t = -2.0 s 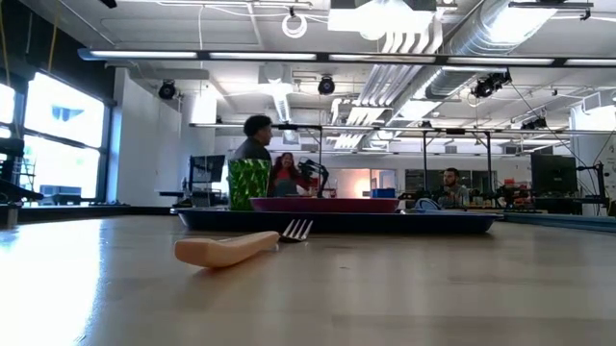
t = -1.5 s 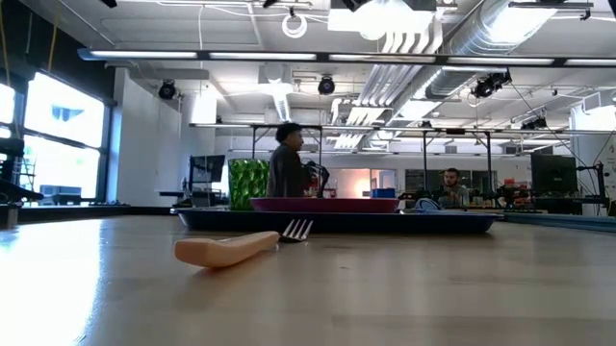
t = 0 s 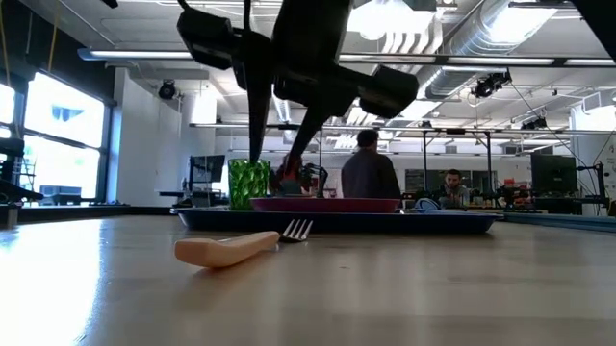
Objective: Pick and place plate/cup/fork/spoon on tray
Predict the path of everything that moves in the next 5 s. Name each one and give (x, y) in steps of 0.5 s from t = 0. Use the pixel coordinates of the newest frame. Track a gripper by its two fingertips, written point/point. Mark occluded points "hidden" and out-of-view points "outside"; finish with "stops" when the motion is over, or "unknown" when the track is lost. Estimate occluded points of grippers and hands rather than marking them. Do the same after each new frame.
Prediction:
fork with orange handle: (242, 246) (242, 246) (244, 246) (267, 248) (280, 228) (305, 171) (329, 115) (340, 92) (364, 121) (407, 139) (421, 161)
robot's left gripper: (118, 7)/outside (118, 7)/outside (118, 7)/outside (118, 7)/outside (118, 7)/outside (118, 7)/outside (118, 7)/outside (122, 8)/(121, 1) (123, 8)/(122, 2) (126, 9)/(126, 3) (129, 9)/(131, 4)
robot's right gripper: (256, 164)/(284, 172) (248, 216)/(277, 224) (259, 239)/(288, 246) (271, 251)/(284, 254) (270, 235)/(274, 236) (266, 161)/(270, 162) (313, 103)/(315, 103) (330, 91)/(332, 90) (356, 124)/(356, 123) (395, 140)/(396, 139) (413, 157)/(414, 157)

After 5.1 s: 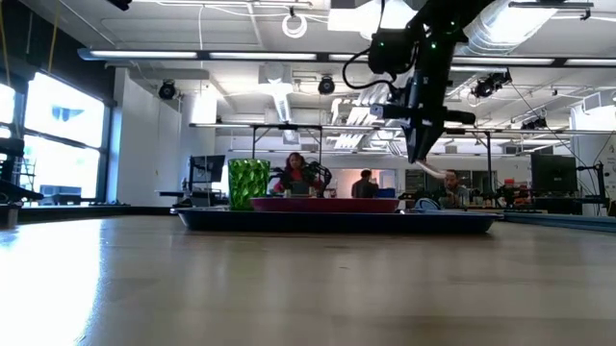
fork with orange handle: (423, 165) (421, 172) (417, 195) (413, 207) hidden hidden hidden hidden hidden hidden hidden
robot's right gripper: (411, 162)/(413, 163) (411, 170)/(413, 170) (405, 192)/(407, 192) (400, 211)/(402, 211) (398, 215)/(400, 215) (400, 221)/(402, 221) (403, 221)/(404, 222) (401, 221)/(408, 222) (400, 216)/(409, 217) (410, 214)/(419, 214) (404, 192)/(414, 193)

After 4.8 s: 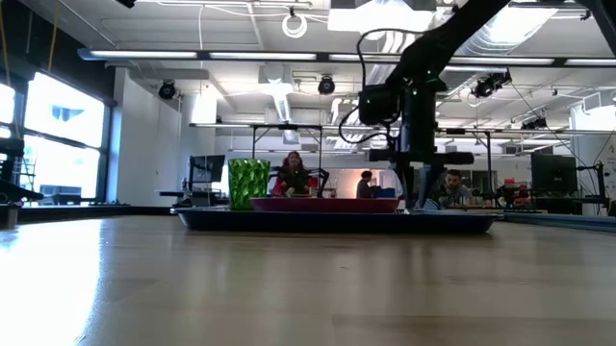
robot's left gripper: (136, 7)/(137, 2) (132, 7)/(134, 2) (143, 36)/(144, 28) (148, 35)/(142, 23) (131, 48)/(123, 37) (136, 80)/(128, 70) (136, 98)/(127, 89) stops
robot's right gripper: (408, 209)/(418, 209) (392, 153)/(400, 156) (362, 74)/(367, 80) (331, 7)/(335, 16) outside outside outside outside (457, 9)/(454, 20) (464, 71)/(461, 80) (476, 68)/(471, 78)

